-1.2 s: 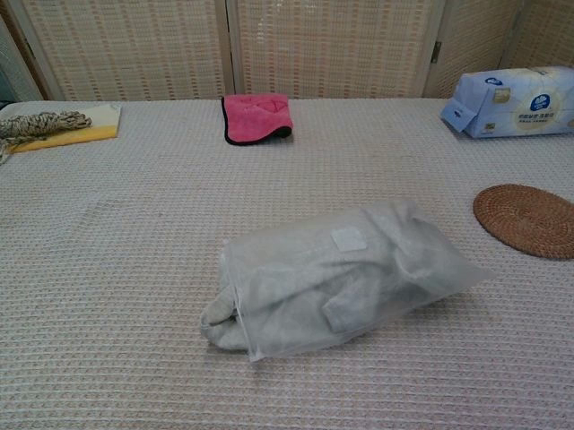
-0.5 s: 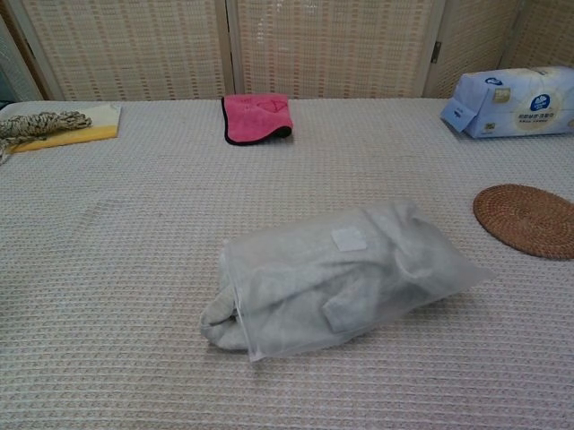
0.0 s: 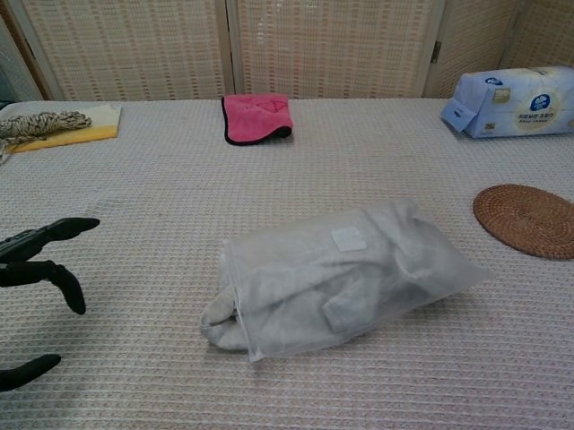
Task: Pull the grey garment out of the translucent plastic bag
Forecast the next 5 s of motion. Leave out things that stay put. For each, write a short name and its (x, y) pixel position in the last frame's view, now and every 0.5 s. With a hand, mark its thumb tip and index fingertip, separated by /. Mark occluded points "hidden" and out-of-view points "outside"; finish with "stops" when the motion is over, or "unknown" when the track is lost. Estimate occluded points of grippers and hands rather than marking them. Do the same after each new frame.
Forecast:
left robot hand: (59, 358)/(82, 313) (135, 348)/(149, 308) (194, 350)/(202, 307) (211, 347)/(217, 309) (218, 339)/(217, 315) (228, 328)/(224, 317) (223, 329)/(218, 323) (217, 329)/(211, 323) (213, 320)/(207, 315) (210, 312)/(205, 307) (199, 300)/(195, 295)
right robot hand: outside outside outside outside outside outside outside (547, 280)/(535, 249) (514, 286)/(509, 262) (483, 286)/(484, 272) (480, 275)/(482, 266)

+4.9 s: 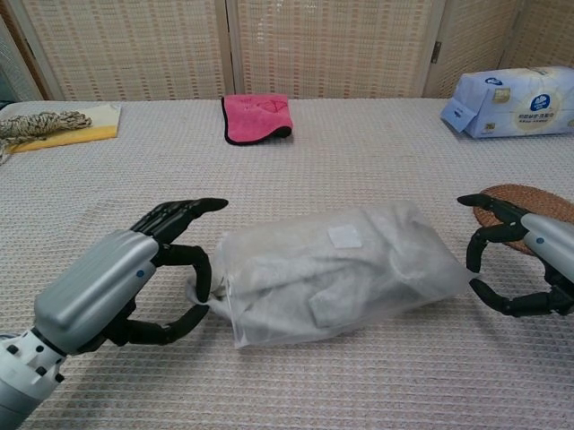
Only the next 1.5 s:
grey garment: (323, 274) (329, 268) (269, 262) (218, 258)
translucent plastic bag: (333, 273) (375, 258) (450, 225) (492, 216)
left robot hand: (207, 306)/(203, 301) (167, 276)/(162, 271) (89, 239)/(85, 233) (53, 243)/(20, 206)
right robot hand: (471, 281)/(474, 272) (515, 250)/(518, 242) outside outside

